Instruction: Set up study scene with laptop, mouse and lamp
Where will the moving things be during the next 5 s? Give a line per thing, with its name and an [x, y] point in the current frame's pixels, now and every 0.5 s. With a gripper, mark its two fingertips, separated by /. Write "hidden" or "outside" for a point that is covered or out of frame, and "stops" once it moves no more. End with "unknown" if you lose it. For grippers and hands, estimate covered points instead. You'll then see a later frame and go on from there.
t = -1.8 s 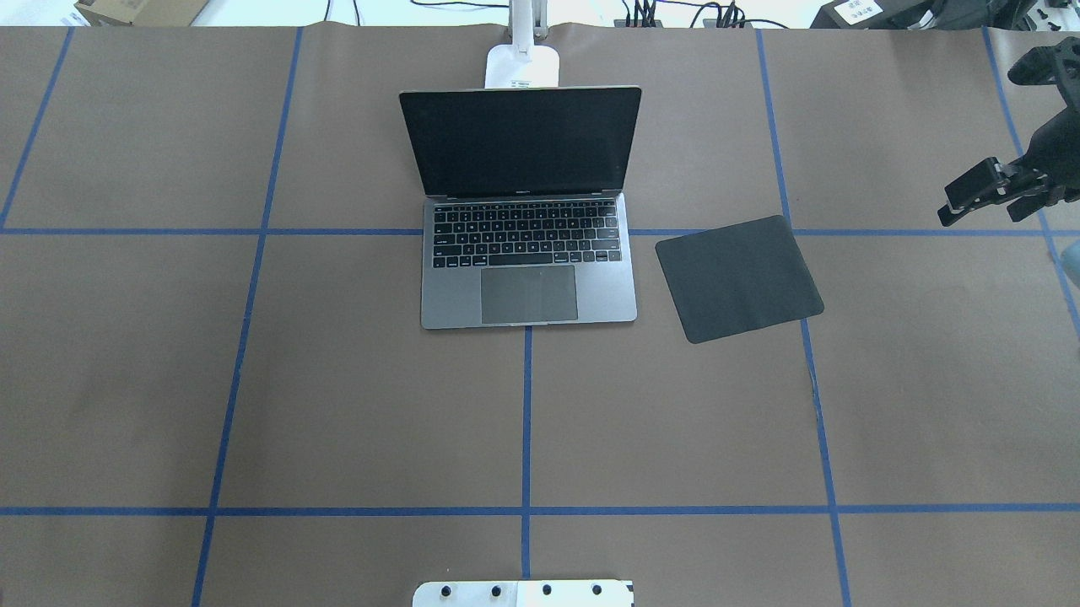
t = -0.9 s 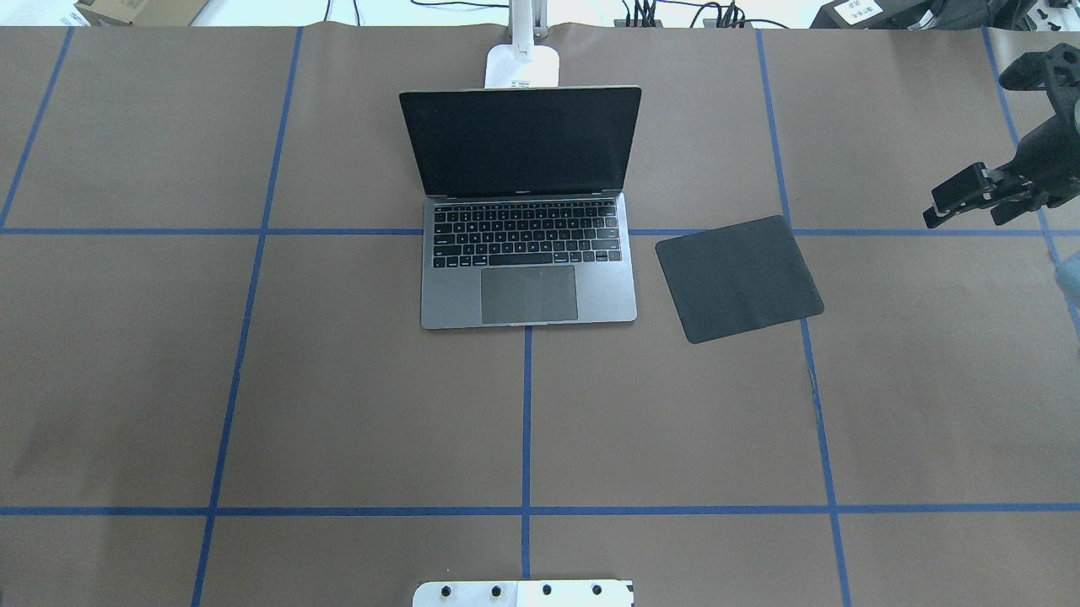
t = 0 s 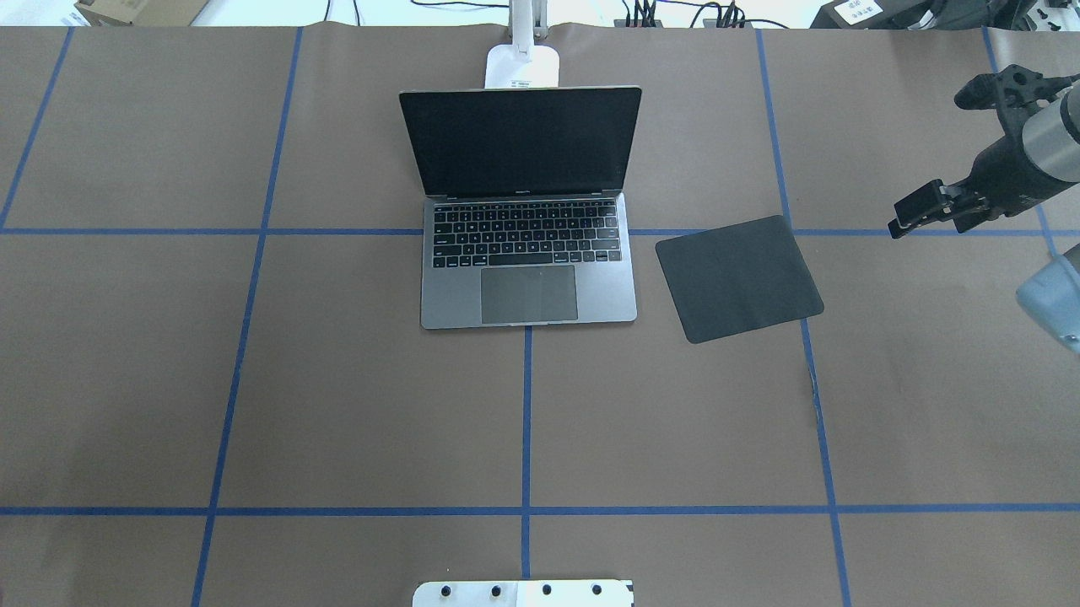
white computer mouse: hidden hidden hidden hidden hidden hidden hidden hidden hidden [5, 604] [40, 596]
robot's left gripper: outside outside outside outside outside outside outside outside outside outside [69, 562]/[100, 572]
robot's right gripper: [893, 231]/[954, 226] [885, 232]/[946, 227] [878, 233]/[938, 227] [874, 233]/[935, 227] [872, 234]/[932, 228] [872, 235]/[932, 229] [871, 235]/[932, 229] stops

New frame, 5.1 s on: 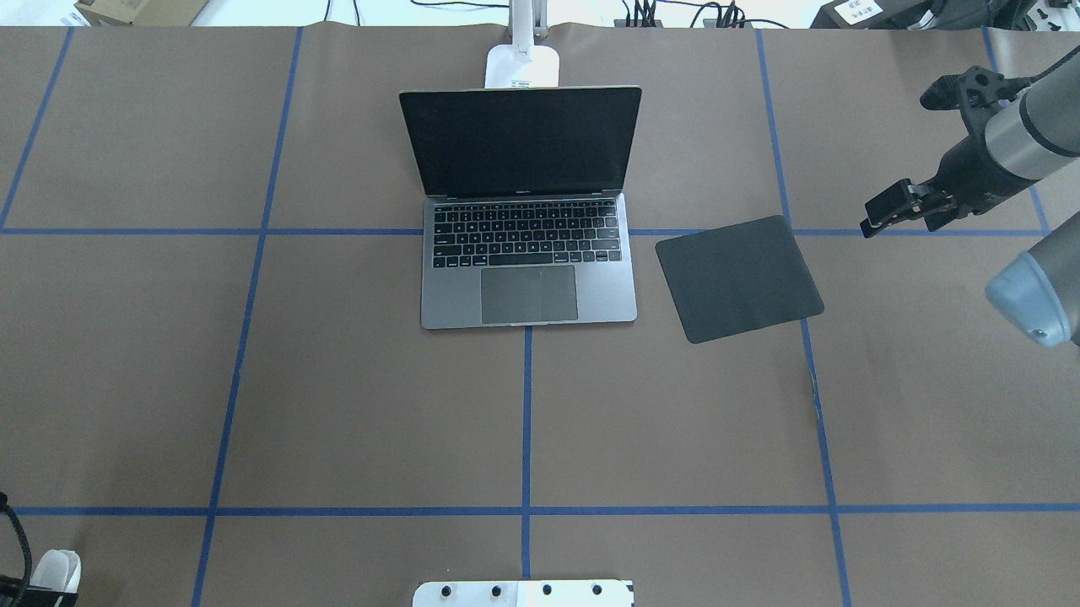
white computer mouse: [52, 594] [181, 516] [317, 440] [454, 379] [575, 332] [658, 300] [682, 293] [706, 285] stops
robot's left gripper: [92, 547]/[122, 558] [178, 487]/[208, 494] [309, 425]/[343, 429] [448, 362]/[487, 363] [575, 313]/[616, 310] [649, 272]/[689, 268] [662, 260]/[701, 257] [687, 277]/[726, 274] [696, 286]/[735, 282] [692, 284]/[743, 279] [694, 278]/[757, 271]
robot's right gripper: [864, 230]/[924, 224] [863, 230]/[922, 224] [864, 231]/[920, 225] [878, 222]/[936, 218] [907, 212]/[966, 209] stops

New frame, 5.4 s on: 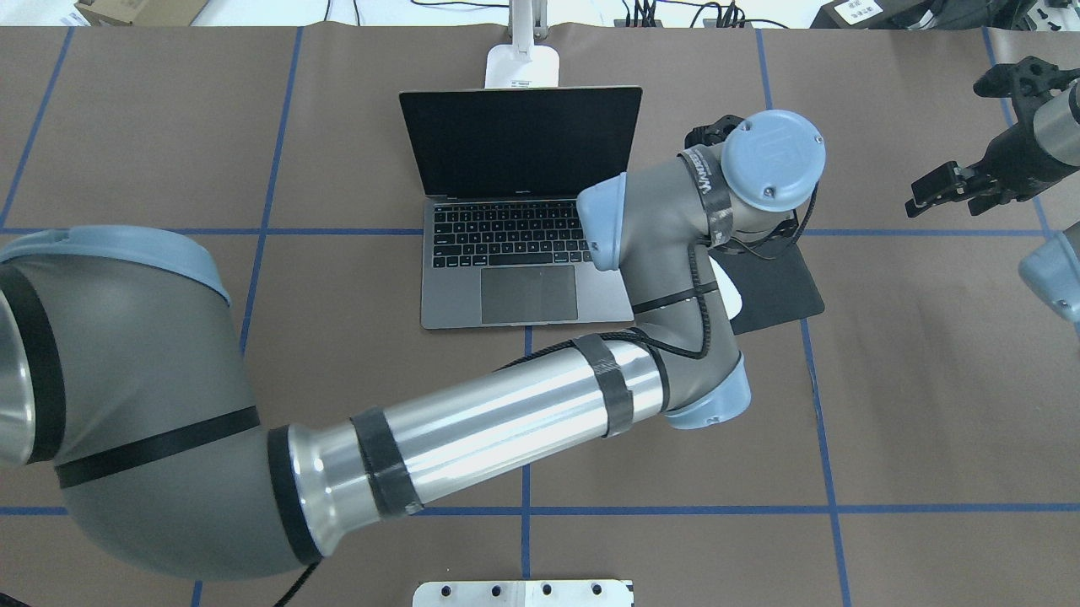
robot's left gripper: [685, 249]/[751, 241] [536, 237]/[602, 235] [335, 205]/[396, 212] [107, 199]/[166, 215] outside outside outside outside outside stops
robot's right gripper: [911, 211]/[971, 209] [924, 201]/[985, 200] [934, 195]/[995, 195] [958, 206]/[1020, 207] [1025, 237]/outside [1061, 257]/outside [1078, 272]/outside outside outside outside outside

